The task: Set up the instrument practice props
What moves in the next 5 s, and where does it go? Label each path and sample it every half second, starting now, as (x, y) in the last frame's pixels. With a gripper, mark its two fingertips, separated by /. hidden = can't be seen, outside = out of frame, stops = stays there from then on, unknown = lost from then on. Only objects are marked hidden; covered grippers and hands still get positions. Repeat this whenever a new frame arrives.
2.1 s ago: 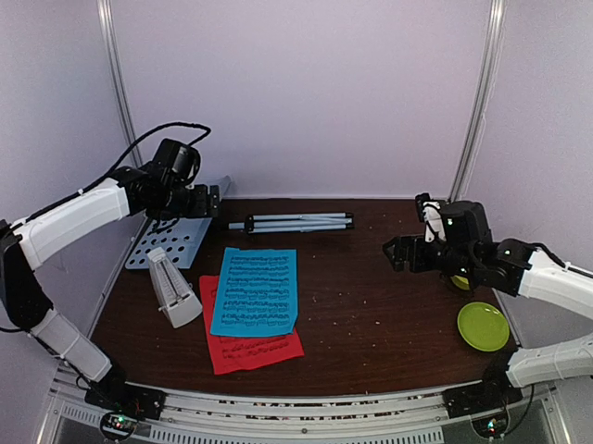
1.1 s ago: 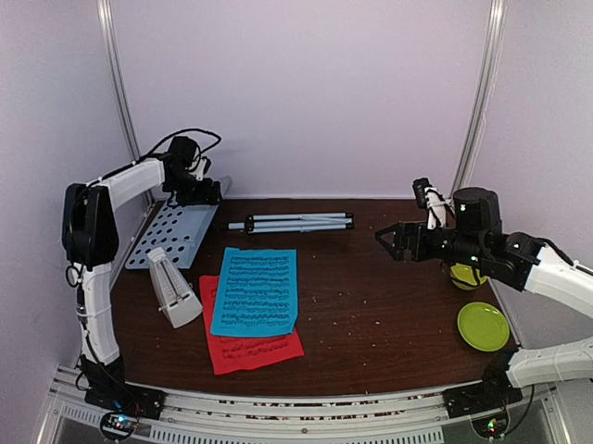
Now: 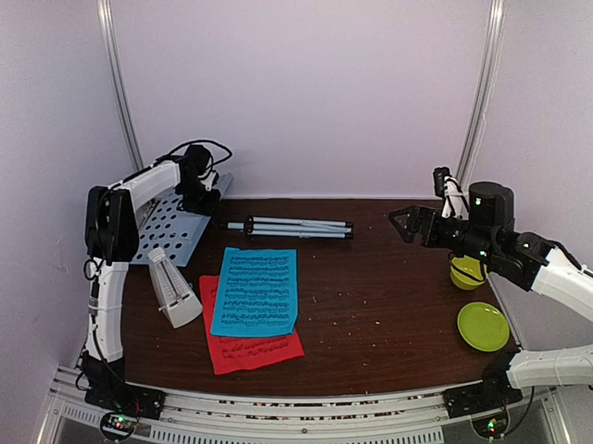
white perforated music stand: (219, 222) (220, 213) (247, 172) (279, 135) (310, 128) (334, 130) (360, 147) (367, 162) (369, 166) (366, 162) (367, 151)
robot's left gripper: (212, 214)/(212, 214) (215, 203)/(216, 203) (241, 168)/(242, 168) (292, 117)/(293, 117) (307, 133)/(307, 133) (300, 114)/(300, 115) (311, 144)/(311, 145) (318, 168)/(318, 169) (321, 171)/(321, 172) (322, 144)/(322, 168) (232, 63)/(259, 108)
robot's right gripper: (391, 215)/(420, 219) (417, 202)/(446, 211) (424, 204)/(453, 211) (427, 202)/(453, 207) (428, 197)/(451, 203) (402, 199)/(417, 200) (396, 155)/(390, 163) (358, 172)/(352, 179) (339, 179)/(336, 182) (338, 176)/(336, 179) (345, 158)/(345, 162)

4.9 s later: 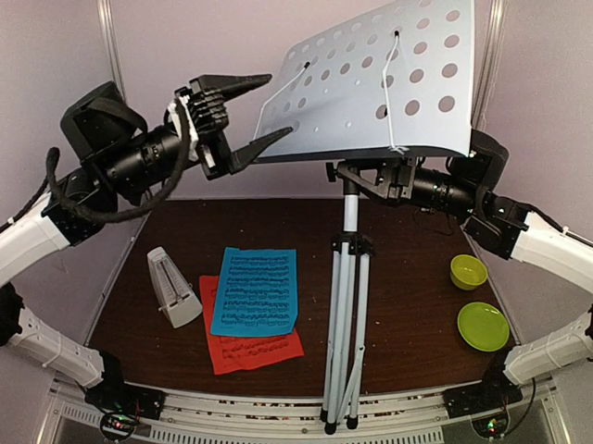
white perforated music stand: (363, 155) (380, 137) (416, 133) (426, 132) (428, 133) (429, 133) (431, 134) (431, 141) (429, 143) (418, 142) (408, 146)
robot's left gripper: (271, 79)/(291, 129) (232, 126)/(257, 159) (287, 225)/(306, 254) (331, 244)/(348, 267) (352, 242)/(362, 255) (350, 236)/(360, 247) (363, 240)/(368, 245) (344, 235)/(347, 241) stops
robot's right gripper: (341, 164)/(340, 167) (356, 134)/(355, 137) (378, 119)/(375, 118) (381, 118)/(379, 116) (385, 113)/(382, 111) (394, 113)/(390, 111) (393, 119)/(389, 116) (393, 117)/(389, 113) (389, 115)/(387, 112) (380, 129)/(381, 125) (373, 139)/(374, 135)

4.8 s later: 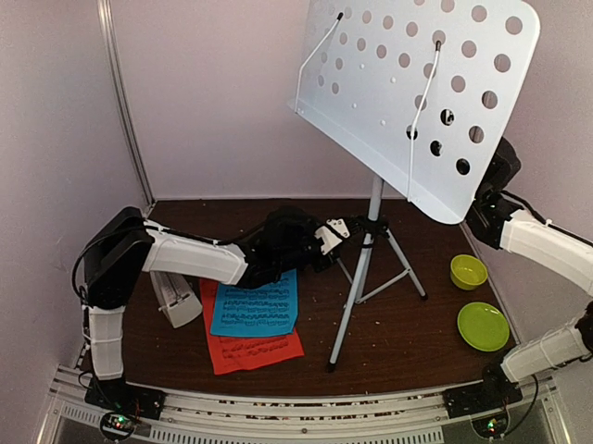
white perforated music stand: (408, 146) (408, 144) (408, 144) (407, 144) (402, 140) (383, 127) (356, 110) (333, 101) (316, 99) (307, 99) (305, 100)
blue music sheet: (256, 292) (256, 292) (256, 292) (255, 293) (254, 294) (252, 295) (252, 294) (252, 295) (253, 304) (253, 314) (254, 317)
robot's left gripper: (343, 234)/(345, 239) (342, 232)/(345, 237) (342, 232)/(345, 237) (342, 232)/(344, 237) (338, 230)/(340, 235) (330, 218)/(333, 222) (312, 194)/(315, 198) (290, 194)/(293, 197) (278, 202)/(282, 205) (274, 209)/(278, 211) (258, 223)/(269, 231)
robot's right gripper: (374, 139)/(374, 135) (374, 141)/(375, 135) (394, 172)/(402, 167) (408, 243)/(423, 251) (405, 267)/(422, 278) (395, 254)/(412, 265) (384, 235)/(401, 245) (360, 245)/(379, 248) (330, 256)/(347, 255) (329, 259)/(340, 257) (329, 264)/(334, 263)

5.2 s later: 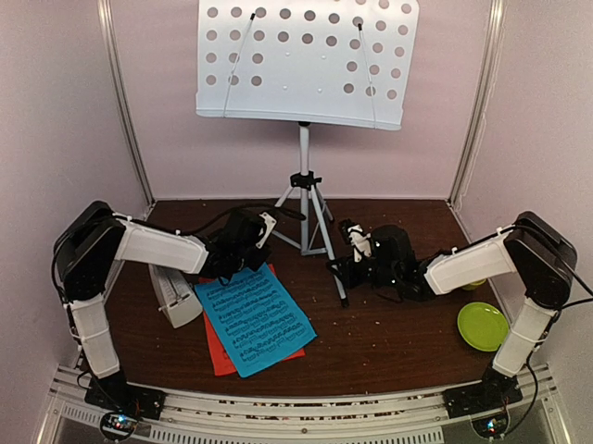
white perforated music stand: (306, 101) (307, 102) (312, 108) (315, 113) (309, 105) (315, 108) stops
blue music sheet: (254, 317) (254, 317) (262, 325) (276, 340) (279, 345) stops
red music sheet: (247, 324) (247, 324) (254, 330) (267, 343) (271, 349) stops
robot's left gripper: (250, 237)/(262, 246) (254, 239)/(258, 242) (254, 250)/(258, 253) (262, 270)/(266, 274) (258, 253)/(262, 256) (262, 253)/(265, 256) (242, 240)/(266, 257) (249, 278)/(271, 293) (250, 292)/(272, 305) (247, 289)/(269, 302) (240, 284)/(264, 296)
robot's right gripper: (329, 265)/(333, 263) (329, 265)/(334, 263) (333, 276)/(336, 274) (350, 297)/(354, 294) (341, 275)/(345, 273) (342, 279)/(346, 277) (347, 266)/(366, 258) (352, 311)/(369, 309) (341, 344)/(356, 344) (334, 345)/(344, 346) (341, 339)/(342, 339)

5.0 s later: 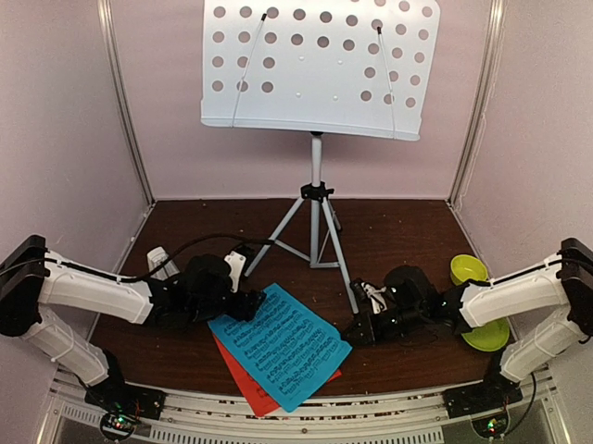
blue music sheet: (280, 346) (291, 346) (302, 349) (301, 346) (283, 359) (282, 360) (281, 361) (287, 354) (314, 306) (334, 295) (337, 289)
red music sheet: (271, 350) (271, 350) (271, 350) (271, 350) (271, 350) (271, 350) (271, 350) (270, 346) (275, 328) stops
robot's left gripper: (240, 284)/(264, 296) (235, 276)/(259, 289) (258, 275)/(273, 292) (269, 283)/(277, 303) (270, 286)/(278, 303) (258, 307)/(267, 322) (262, 315)/(270, 329) (261, 303)/(272, 322) (236, 246)/(255, 276) (243, 254)/(257, 289) (266, 254)/(274, 293)
robot's right gripper: (342, 338)/(342, 338) (359, 332)/(359, 332) (362, 334)/(363, 334) (357, 334)/(357, 333) (357, 333)/(361, 326) (348, 351)/(362, 344) (330, 356)/(340, 355) (332, 342)/(332, 342) (356, 314)/(357, 314) (381, 315)/(381, 315) (398, 315)/(398, 315)

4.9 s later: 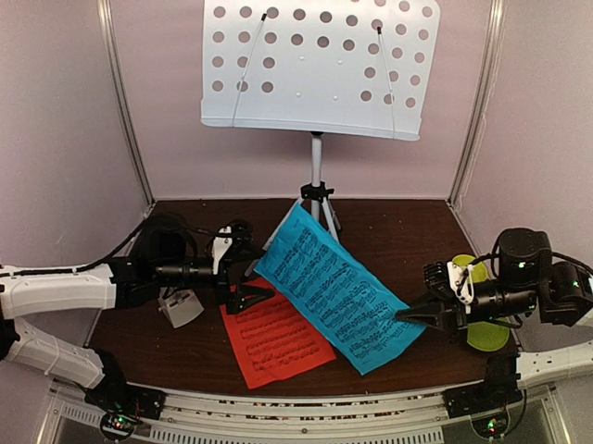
blue music sheet: (337, 290) (334, 285) (334, 264) (338, 277) (341, 286) (350, 234) (364, 160) (378, 85) (364, 60) (352, 54) (337, 48)
robot's left gripper: (265, 255)/(274, 294) (265, 252)/(267, 271) (270, 252)/(270, 252) (279, 257)/(279, 257) (288, 257)/(288, 257) (240, 187)/(250, 213) (203, 82)/(234, 99) (234, 67)/(266, 82) (235, 52)/(256, 61) (250, 60)/(252, 60) (251, 62)/(253, 63)
robot's right gripper: (397, 316)/(397, 316) (404, 308)/(404, 307) (392, 308)/(402, 269) (375, 274)/(387, 240) (364, 270)/(364, 268) (384, 231)/(384, 230) (430, 118)/(430, 117) (427, 65)/(427, 65) (407, 28)/(407, 28) (391, 32)/(392, 32) (384, 17)/(384, 17)

